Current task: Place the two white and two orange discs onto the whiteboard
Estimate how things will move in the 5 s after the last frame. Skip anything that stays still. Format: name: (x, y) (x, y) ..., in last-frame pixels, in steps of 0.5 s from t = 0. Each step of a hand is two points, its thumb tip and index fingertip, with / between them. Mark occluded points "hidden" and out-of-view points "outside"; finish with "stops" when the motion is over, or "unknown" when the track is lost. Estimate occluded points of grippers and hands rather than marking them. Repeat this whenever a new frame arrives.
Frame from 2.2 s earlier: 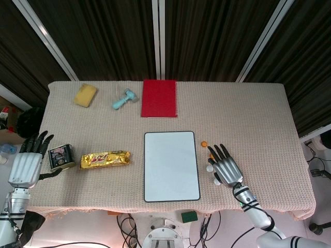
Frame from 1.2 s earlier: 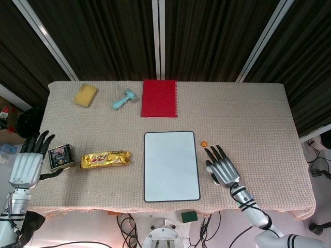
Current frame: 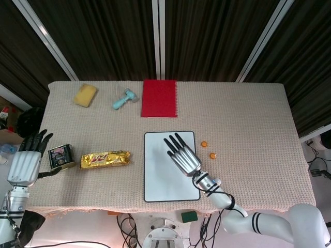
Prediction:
white disc: (217, 181) (217, 181) (217, 181) (217, 181) (217, 181) (217, 181) (206, 168) hidden hidden hidden hidden
left robot hand: (62, 167)/(53, 133) (62, 167)/(53, 133) (64, 169)/(56, 135) (68, 171)/(62, 137) (68, 172)/(63, 137) (67, 171)/(61, 137) (64, 170)/(57, 135) (62, 168)/(53, 134) stops
right robot hand: (174, 160)/(168, 152) (169, 161)/(160, 149) (198, 169)/(189, 157) (222, 181)/(214, 169) (221, 186)/(215, 174) (218, 185)/(213, 175) (206, 171)/(201, 161) (189, 161)/(184, 151) (179, 160)/(173, 150) (176, 160)/(170, 150) (174, 160)/(168, 150)

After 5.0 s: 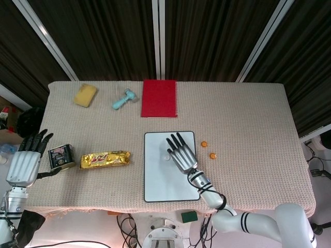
orange disc: (213, 156) (213, 156) (213, 156) (213, 156) (213, 156) (213, 156) (211, 156) (200, 158) (177, 166) hidden (165, 170)
right robot hand: (174, 160)/(168, 150) (174, 160)/(166, 149) (173, 161)/(163, 147) (191, 160)/(183, 146) (213, 160)/(206, 145) (215, 160)/(211, 148) (212, 160)/(208, 148) (202, 161)/(197, 150) (176, 170)/(169, 160) (167, 173)/(160, 163) (176, 168)/(168, 154)

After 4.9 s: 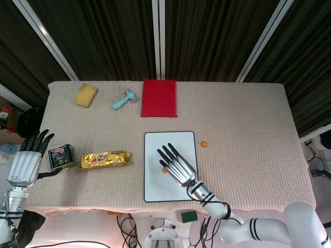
right robot hand: (169, 173)/(160, 160) (206, 148)/(199, 132) (208, 147)/(202, 133) (205, 148)/(201, 136) (205, 148)/(201, 136) (200, 150)/(195, 137) (178, 174)/(171, 164) (174, 174)/(167, 164) stops

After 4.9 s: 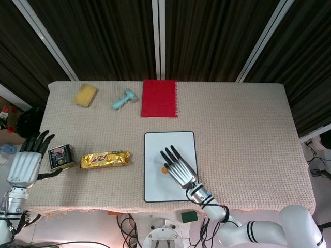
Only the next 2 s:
right robot hand: (172, 174)/(164, 164) (172, 174)/(165, 165) (173, 175)/(163, 161) (189, 170)/(179, 152) (210, 163)/(201, 139)

